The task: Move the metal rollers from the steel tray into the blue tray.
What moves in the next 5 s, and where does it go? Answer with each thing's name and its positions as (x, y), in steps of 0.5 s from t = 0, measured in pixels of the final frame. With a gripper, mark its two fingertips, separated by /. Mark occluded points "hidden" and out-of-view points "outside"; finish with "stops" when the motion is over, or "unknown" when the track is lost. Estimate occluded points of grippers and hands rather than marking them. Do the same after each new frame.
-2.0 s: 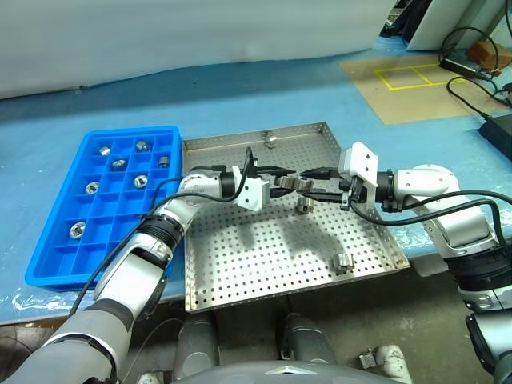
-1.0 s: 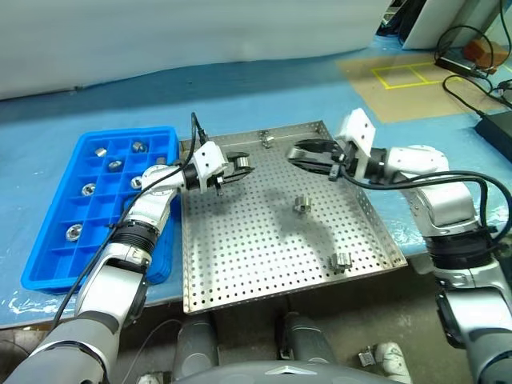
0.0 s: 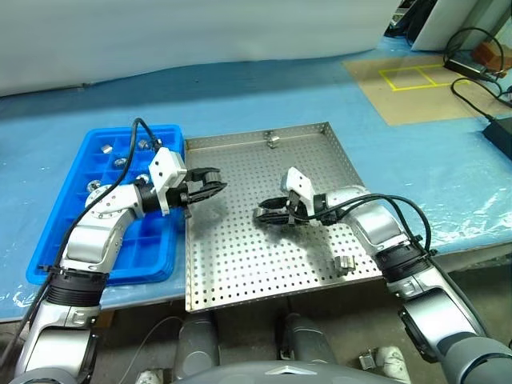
metal roller: (212, 178) (219, 178) (219, 178) (223, 190) (196, 179) (148, 162) (112, 165) hidden hidden (126, 194) (128, 194)
metal roller: (261, 214) (266, 218) (265, 220) (266, 220) (266, 220) (271, 220) (288, 222) (286, 222) (286, 222) (278, 218) (278, 218)
metal roller: (346, 262) (344, 262) (343, 262) (345, 262) (345, 262) (347, 265) (358, 277) (359, 275) (361, 274) (355, 268) (356, 268)
metal roller: (274, 141) (272, 141) (271, 141) (272, 141) (273, 141) (274, 141) hidden hidden hidden (289, 142) (289, 142)
perforated steel tray: (281, 213) (279, 213) (278, 213) (280, 213) (280, 213) (285, 214) (307, 217) (304, 217) (304, 217) (294, 215) (294, 215)
left gripper: (220, 170)/(227, 185) (226, 170)/(234, 184) (226, 170)/(233, 185) (230, 183)/(235, 197) (200, 171)/(209, 185) (148, 153)/(161, 167) (110, 157)/(128, 166) (125, 164)/(144, 174) (133, 151)/(168, 170) (199, 182)/(218, 211) (200, 177)/(219, 204)
right gripper: (258, 205)/(255, 218) (265, 206)/(260, 226) (274, 183)/(267, 199) (293, 171)/(285, 187) (280, 167)/(271, 185) (248, 158)/(240, 179) (221, 143)/(215, 165) (235, 144)/(227, 166) (246, 150)/(238, 172) (269, 203)/(266, 226) (273, 205)/(269, 226)

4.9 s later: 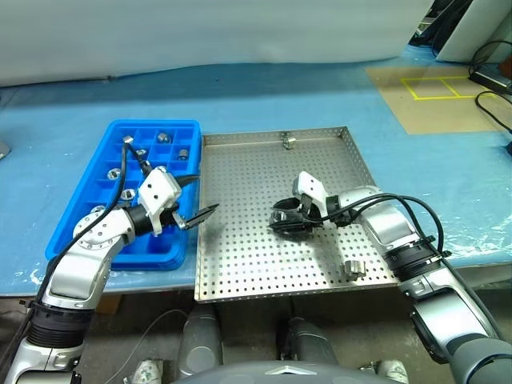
metal roller: (128, 194) (127, 194) (126, 195) hidden (122, 194) (134, 187) (154, 179) (175, 172) (171, 172) (128, 191) (102, 205)
metal roller: (278, 218) (277, 218) (277, 211) (246, 180) (184, 175) (176, 177) (183, 182) (189, 189) (181, 195) hidden (116, 230)
metal roller: (356, 268) (354, 267) (354, 267) (350, 268) hidden hidden hidden hidden hidden (338, 257) (335, 255)
metal roller: (290, 142) (288, 142) (287, 142) (285, 141) (287, 141) (301, 142) (321, 146) (343, 150) (338, 150) (292, 143) (265, 139)
perforated steel tray: (294, 215) (293, 215) (292, 214) (291, 214) (291, 214) (303, 217) (321, 220) (340, 223) (335, 222) (295, 214) (272, 209)
left gripper: (200, 177)/(219, 204) (201, 177)/(220, 205) (199, 177)/(218, 205) (156, 161)/(180, 188) (102, 155)/(135, 176) (66, 174)/(108, 190) (59, 182)/(105, 196) (58, 186)/(106, 199) (110, 172)/(148, 189) (195, 156)/(217, 180) (230, 148)/(248, 173)
right gripper: (273, 206)/(269, 226) (273, 202)/(268, 228) (273, 203)/(269, 221) (243, 172)/(236, 190) (183, 167)/(175, 187) (175, 168)/(168, 187) (178, 168)/(170, 190) (179, 169)/(170, 194) (192, 138)/(180, 164) (256, 122)/(238, 145) (285, 121)/(267, 132)

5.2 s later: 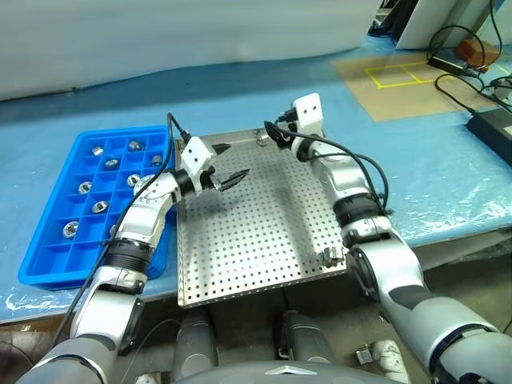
metal roller: (100, 206) (111, 199) (120, 194) (125, 192) (115, 199) (110, 204) (104, 209) (104, 209) (106, 209) stops
metal roller: (116, 230) hidden hidden hidden hidden (127, 227) (122, 231) (123, 231) (124, 231) stops
metal roller: hidden hidden hidden hidden (160, 195) (156, 199) (150, 202) (151, 202) (153, 202) stops
metal roller: (334, 254) (338, 262) hidden (354, 266) (345, 259) (341, 257) (336, 255) (336, 256) (338, 262) stops
metal roller: (263, 139) (271, 136) hidden (289, 141) (277, 140) (271, 140) (265, 140) (265, 140) (269, 142) (268, 142) (272, 143)
perforated steel tray: (270, 209) (282, 209) (288, 209) (293, 211) (282, 209) (278, 209) (273, 210) (273, 210) (275, 213) stops
left gripper: (231, 145)/(250, 170) (203, 145)/(226, 166) (198, 148)/(223, 168) (203, 162)/(226, 184) (243, 189)/(255, 222) (270, 205)/(270, 243) (266, 204)/(272, 242) (258, 202)/(267, 238) (254, 210)/(263, 246) (253, 214)/(263, 248) (252, 216)/(261, 252)
right gripper: (280, 118)/(265, 122) (269, 125)/(257, 131) (270, 128)/(259, 139) (284, 143)/(274, 166) (315, 192)/(308, 219) (338, 215)/(328, 243) (336, 237)/(330, 266) (347, 254)/(344, 280) (356, 266)/(355, 294) (343, 235)/(338, 260) (326, 252)/(317, 277)

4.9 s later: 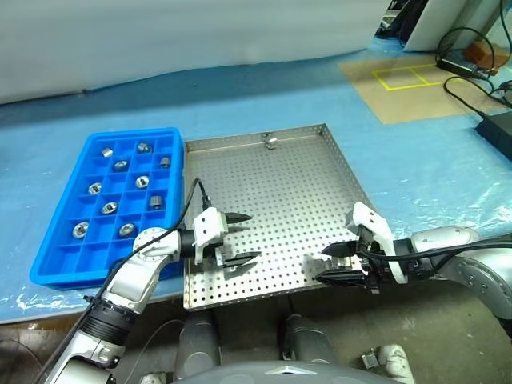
metal roller: (110, 208) (108, 210) (108, 210) (110, 208) (109, 208) (108, 210) (105, 210) (120, 196) (153, 179) stops
metal roller: (127, 230) (126, 232) (126, 232) (127, 230) (127, 231) (126, 232) hidden (140, 217) (166, 203) stops
metal roller: (156, 202) (154, 203) (154, 203) (156, 202) (156, 203) (154, 203) hidden (170, 191) (196, 183) stops
metal roller: (342, 262) (342, 263) (340, 269) (341, 266) (340, 262) (335, 260) (293, 217) (214, 177) (187, 203) (186, 220) (184, 229)
metal roller: (272, 142) (270, 143) (270, 143) (272, 143) (272, 143) (270, 143) (269, 143) (287, 141) (319, 146) (325, 147) (320, 144)
perforated steel tray: (278, 213) (278, 214) (278, 214) (279, 214) (279, 214) (278, 214) (276, 213) (289, 214) (317, 220) (322, 221) (318, 219)
left gripper: (252, 217)/(261, 253) (253, 214)/(263, 249) (253, 212)/(265, 246) (255, 209)/(266, 244) (256, 207)/(267, 242) (257, 203)/(270, 237) (229, 170)/(247, 201) (141, 163)/(173, 185) (89, 176)/(130, 194) (92, 169)/(134, 188) (134, 154)/(166, 176)
right gripper: (321, 252)/(313, 278) (345, 250)/(336, 274) (345, 234)/(336, 259) (339, 243)/(332, 268) (337, 249)/(332, 271) (337, 251)/(333, 265) (297, 209)/(292, 220) (217, 167)/(210, 179) (189, 194)/(186, 206) (181, 204)/(181, 220) (199, 170)/(197, 186)

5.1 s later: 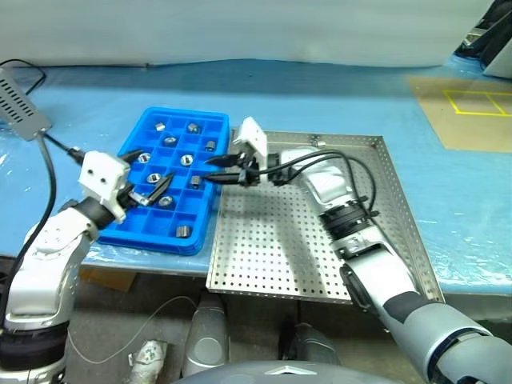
metal roller: (154, 178) hidden (122, 194) (122, 196) (122, 196) (119, 197) (110, 202) stops
metal roller: (166, 202) (135, 217) hidden hidden hidden hidden (126, 226) hidden hidden hidden hidden
metal roller: (183, 231) (157, 246) (158, 245) (158, 246) (159, 246) (159, 246) hidden hidden hidden hidden hidden
metal roller: (319, 144) (285, 142) (285, 142) (287, 146) (289, 148) (286, 148) (276, 146) (279, 146) (277, 152) (272, 160) (269, 155)
perforated steel tray: (317, 218) (287, 214) (288, 213) (289, 219) (289, 223) (287, 223) (278, 221) stops
left gripper: (143, 150)/(174, 174) (191, 142)/(216, 166) (196, 154)/(220, 177) (197, 170)/(221, 193) (210, 160)/(235, 184) (229, 144)/(252, 168) (237, 132)/(260, 154) (219, 125)/(245, 145) (215, 128)/(242, 148) (215, 129)/(241, 148) (210, 133)/(236, 153)
right gripper: (204, 162)/(201, 177) (265, 191)/(260, 206) (280, 222)/(278, 227) (288, 270)/(286, 276) (280, 285)/(279, 292) (275, 257)/(273, 263) (280, 163)/(278, 167) (278, 130)/(269, 132) (281, 140)/(268, 145) (275, 145)/(264, 149) (270, 145)/(264, 149)

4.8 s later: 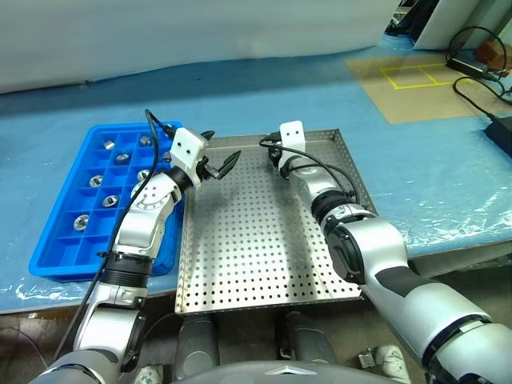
metal roller: hidden hidden hidden (127, 222) (134, 218) hidden hidden hidden (194, 192) (155, 205) hidden
metal roller: hidden hidden hidden (158, 196) (163, 192) hidden hidden hidden hidden (185, 184) hidden
metal roller: hidden hidden hidden (150, 251) (156, 247) (188, 234) (220, 220) (224, 218) (207, 222) (173, 234) (166, 238)
metal roller: (274, 158) (260, 151) (246, 145) (228, 142) (186, 152) (176, 173) (165, 194) (173, 196) (174, 203) hidden hidden
perforated steel tray: (280, 221) (280, 221) (279, 221) (282, 221) (287, 222) (322, 233) (358, 243) (362, 244) (342, 237) (304, 223) (295, 221)
left gripper: (214, 131)/(241, 150) (204, 136)/(229, 157) (193, 142)/(217, 163) (186, 150)/(207, 174) (142, 149)/(173, 170) (89, 179)/(132, 192) (36, 209)/(90, 213) (57, 192)/(109, 199) (107, 158)/(148, 171) (183, 131)/(211, 149) (192, 124)/(220, 140)
right gripper: (275, 146)/(269, 150) (263, 143)/(257, 148) (251, 140)/(246, 147) (235, 140)/(230, 149) (196, 148)/(190, 158) (184, 168)/(179, 178) (171, 188)/(167, 198) (176, 180)/(169, 198) (185, 148)/(175, 164) (264, 132)/(251, 142) (276, 130)/(264, 136)

